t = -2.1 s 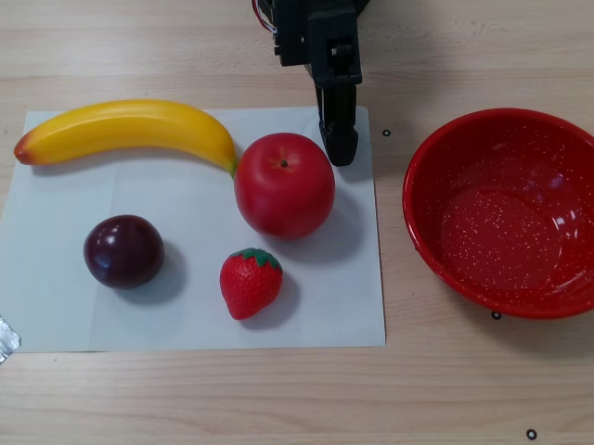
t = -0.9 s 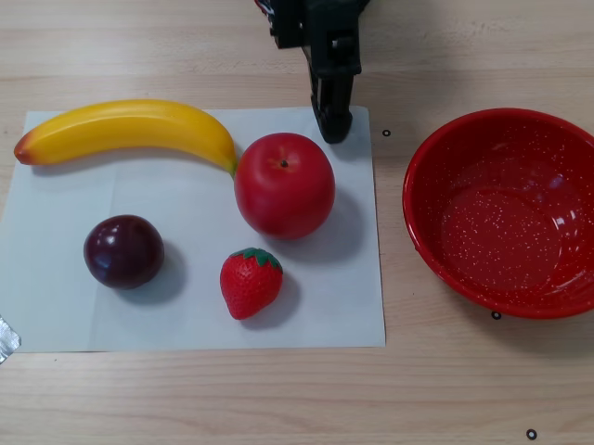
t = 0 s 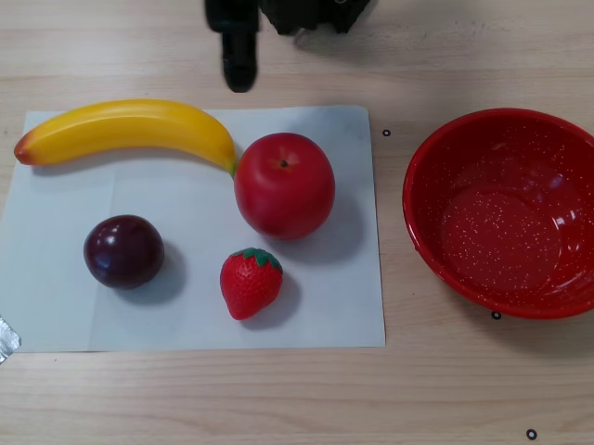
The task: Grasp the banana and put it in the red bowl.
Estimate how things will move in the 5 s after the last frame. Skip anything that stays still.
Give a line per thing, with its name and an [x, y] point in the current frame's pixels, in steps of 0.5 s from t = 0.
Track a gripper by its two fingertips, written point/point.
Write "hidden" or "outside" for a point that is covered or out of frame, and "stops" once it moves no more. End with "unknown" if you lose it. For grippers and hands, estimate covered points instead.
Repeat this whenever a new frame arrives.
yellow banana: [129, 129] [129, 129] [129, 129] [129, 129] [129, 129] [129, 129] [129, 129] [115, 104] [101, 80] [125, 80] [206, 117]
black robot gripper: [240, 85]/[239, 89] [166, 70]/[160, 70] [155, 68]/[143, 104] [144, 66]/[126, 137] [136, 68]/[115, 165] [141, 84]/[123, 176] [147, 100]/[131, 186] [131, 77]/[118, 152] [115, 53]/[104, 119] [132, 53]/[134, 114] [197, 89]/[229, 154]

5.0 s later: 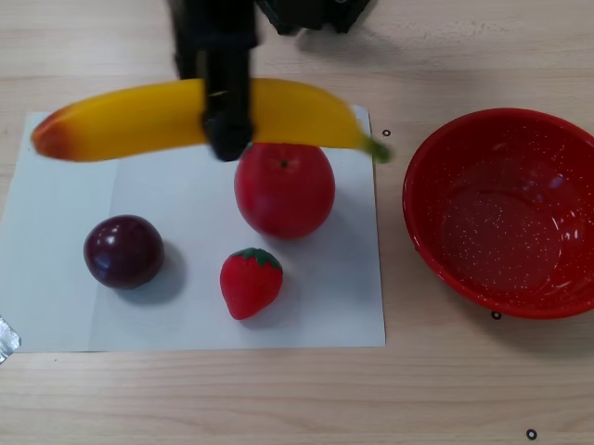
yellow banana: [206, 117] [347, 94] [489, 71] [531, 132] [529, 210] [516, 212] [518, 220] [518, 219] [517, 218] [515, 214] [517, 220]
black robot gripper: [197, 89]/[229, 154] [317, 79]/[362, 131] [436, 69]/[495, 108] [473, 124]/[543, 160] [460, 144]/[550, 186] [471, 118]/[501, 135] [410, 33]/[423, 39] [360, 61]/[367, 66] [345, 148]/[352, 154] [345, 174]/[349, 181] [339, 167]/[342, 171]

